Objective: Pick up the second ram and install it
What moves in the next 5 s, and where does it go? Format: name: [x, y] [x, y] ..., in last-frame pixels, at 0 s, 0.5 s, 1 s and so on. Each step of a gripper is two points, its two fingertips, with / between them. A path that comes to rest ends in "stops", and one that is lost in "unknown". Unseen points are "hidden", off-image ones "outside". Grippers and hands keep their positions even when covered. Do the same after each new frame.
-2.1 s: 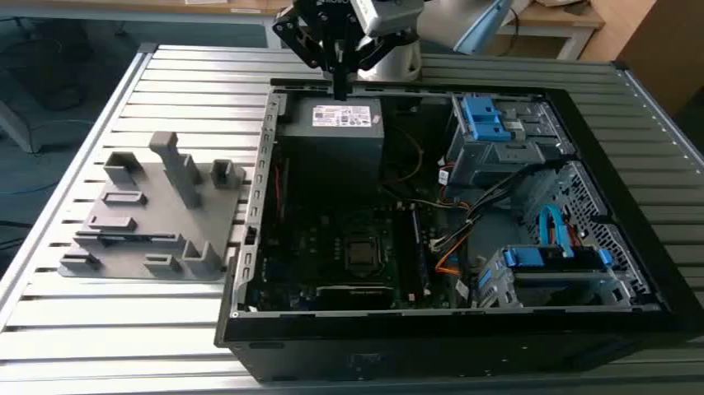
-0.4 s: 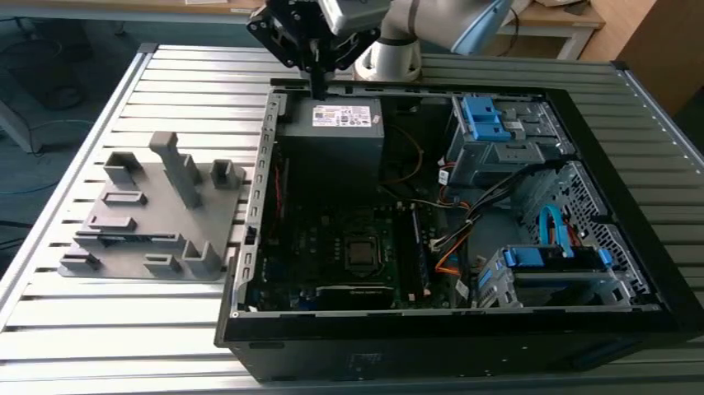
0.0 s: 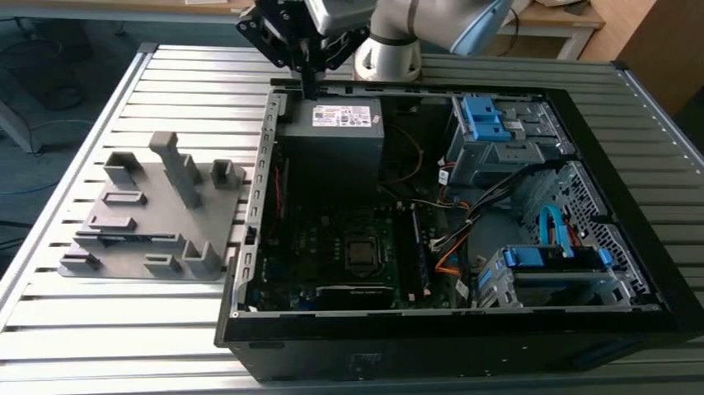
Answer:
gripper: [311, 94]/[310, 94] [299, 94]/[299, 94] [289, 94]/[289, 94] [283, 94]/[282, 94] [275, 93]/[275, 93] [268, 93]/[268, 93] [259, 93]/[258, 93] [249, 93]/[249, 93] [241, 93]/[241, 93] [233, 93]/[233, 93] [226, 92]/[226, 92]

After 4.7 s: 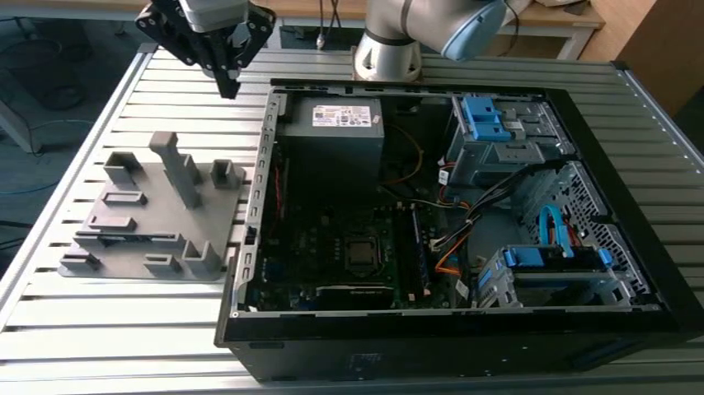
gripper: [231, 92]/[231, 92] [223, 92]/[223, 92] [216, 92]/[216, 92] [209, 92]/[209, 92] [202, 92]/[202, 92] [196, 92]/[195, 92] [189, 92]/[189, 92] [184, 92]/[184, 92] [178, 92]/[177, 92] [170, 93]/[170, 93] [157, 96]/[156, 96]

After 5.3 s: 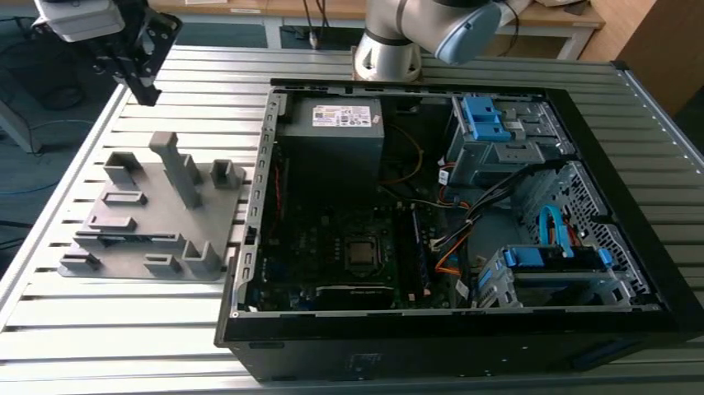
gripper: [150, 100]/[149, 100] [140, 108]/[140, 108] [131, 117]/[131, 117] [124, 124]/[124, 124] [115, 131]/[115, 131] [104, 136]/[104, 136] [94, 142]/[94, 142] [91, 149]/[91, 149] [90, 156]/[90, 156] [87, 165]/[87, 165] [88, 173]/[87, 173]

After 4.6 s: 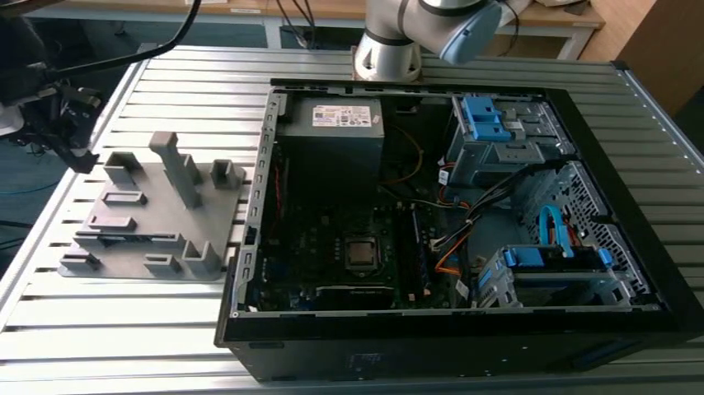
gripper: [87, 167]/[87, 167] [88, 175]/[88, 175] [91, 182]/[90, 182] [93, 187]/[93, 187] [95, 192]/[95, 192] [97, 196]/[97, 196] [99, 200]/[99, 200] [101, 204]/[101, 204] [104, 211]/[104, 211] [107, 216]/[107, 216] [110, 220]/[110, 220]

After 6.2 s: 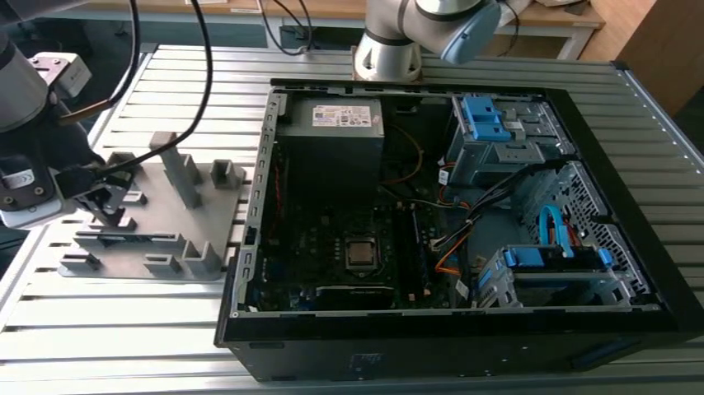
gripper: [114, 219]/[114, 219] [116, 221]/[116, 221] [118, 222]/[117, 222] [120, 225]/[119, 225] [121, 227]/[121, 227] [123, 229]/[123, 229] stops

